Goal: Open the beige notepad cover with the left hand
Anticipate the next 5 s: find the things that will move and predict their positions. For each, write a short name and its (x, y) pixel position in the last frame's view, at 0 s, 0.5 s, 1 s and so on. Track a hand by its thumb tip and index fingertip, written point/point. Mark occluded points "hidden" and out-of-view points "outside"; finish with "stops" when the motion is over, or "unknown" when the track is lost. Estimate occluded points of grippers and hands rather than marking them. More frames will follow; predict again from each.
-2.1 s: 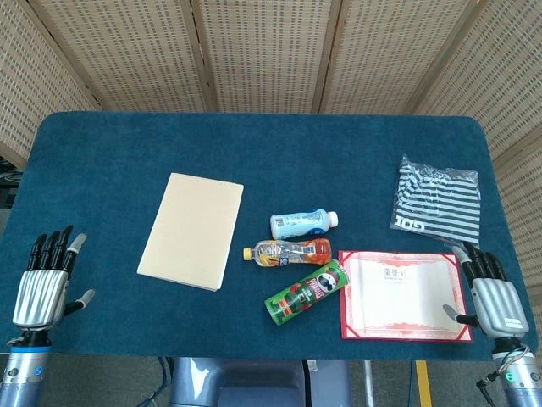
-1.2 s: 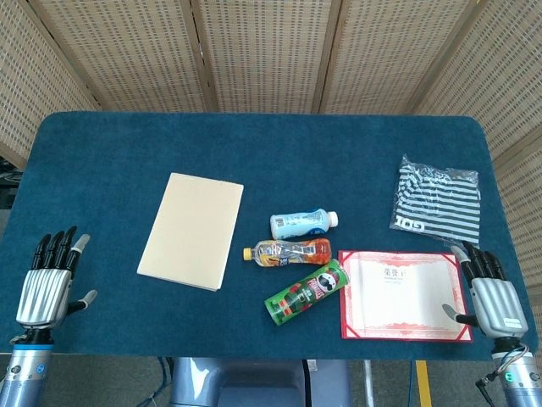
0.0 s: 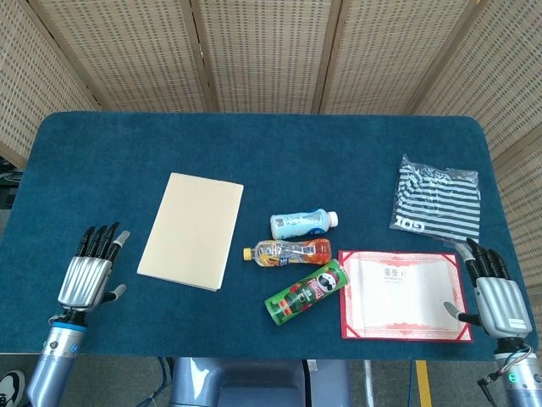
beige notepad: (191, 231) (191, 231) (191, 231) (191, 231) (191, 231) (192, 231) (192, 228) (193, 221) (195, 212) (196, 208) (196, 206)
left robot hand: (124, 287)/(128, 232) (149, 278)/(160, 231) (169, 286)/(183, 243) (174, 285)/(189, 246) (178, 281)/(192, 244) (180, 279)/(194, 244) (180, 275)/(192, 239) (182, 267)/(193, 234) (181, 255)/(192, 222) (181, 247)/(191, 215) (180, 241)/(189, 211)
right robot hand: (445, 303)/(456, 244) (449, 302)/(462, 243) (452, 300)/(468, 241) stops

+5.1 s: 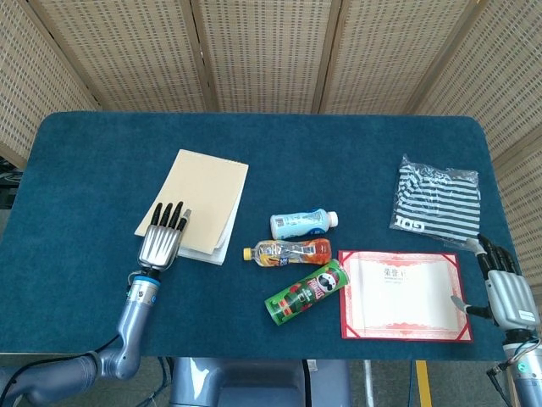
beige notepad: (196, 206) (195, 206) (193, 205) (193, 204) (193, 205) (193, 205) (190, 209) (186, 220) (181, 232) (176, 244) (173, 254)
left robot hand: (180, 240)/(189, 210) (177, 236)/(186, 207) (174, 229)/(182, 201) (172, 221)/(180, 195) (171, 214)/(176, 200) (170, 211)/(173, 201) (168, 214)/(170, 206) (163, 227)/(167, 218) (163, 240)/(165, 233) (161, 253)/(164, 247) (161, 268)/(163, 262)
right robot hand: (452, 297)/(468, 239) (452, 294)/(470, 237) (450, 291)/(468, 235) (448, 291)/(466, 235) (449, 290)/(466, 235) (450, 290)/(468, 234) (451, 290)/(471, 233) (454, 289)/(475, 232) (457, 289)/(479, 232) (459, 290)/(481, 232) (460, 290)/(483, 232)

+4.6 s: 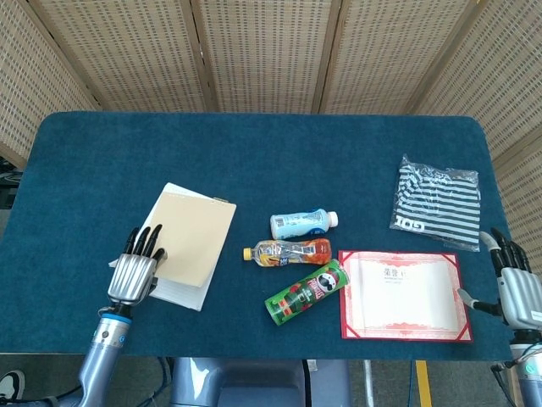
beige notepad: (175, 246) (173, 256) (169, 264) (165, 270) (162, 275) (162, 275) (162, 271) (163, 268) (166, 262) (168, 257) (175, 246)
left robot hand: (161, 256)/(163, 250) (161, 270)/(163, 265) (154, 276)/(157, 270) (150, 283)/(152, 277) (145, 288)/(147, 282) (147, 266)/(149, 260) (157, 223)/(160, 217) (165, 198)/(168, 191) (171, 182)/(175, 174) (178, 169)/(181, 161) (184, 173)/(188, 144)

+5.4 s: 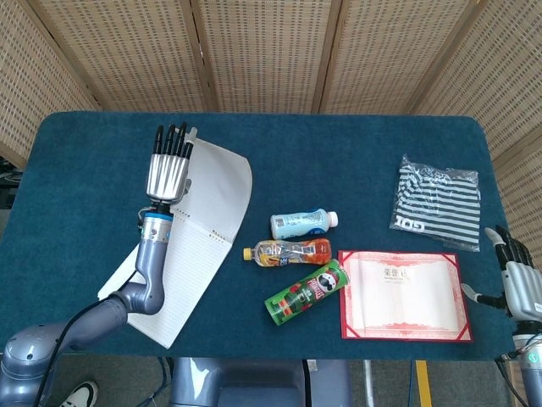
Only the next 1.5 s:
beige notepad: (182, 237) (190, 228) (194, 237) (195, 238)
left robot hand: (189, 180)/(195, 129) (178, 171)/(179, 119) (179, 176)/(179, 122) (155, 222)/(154, 167)

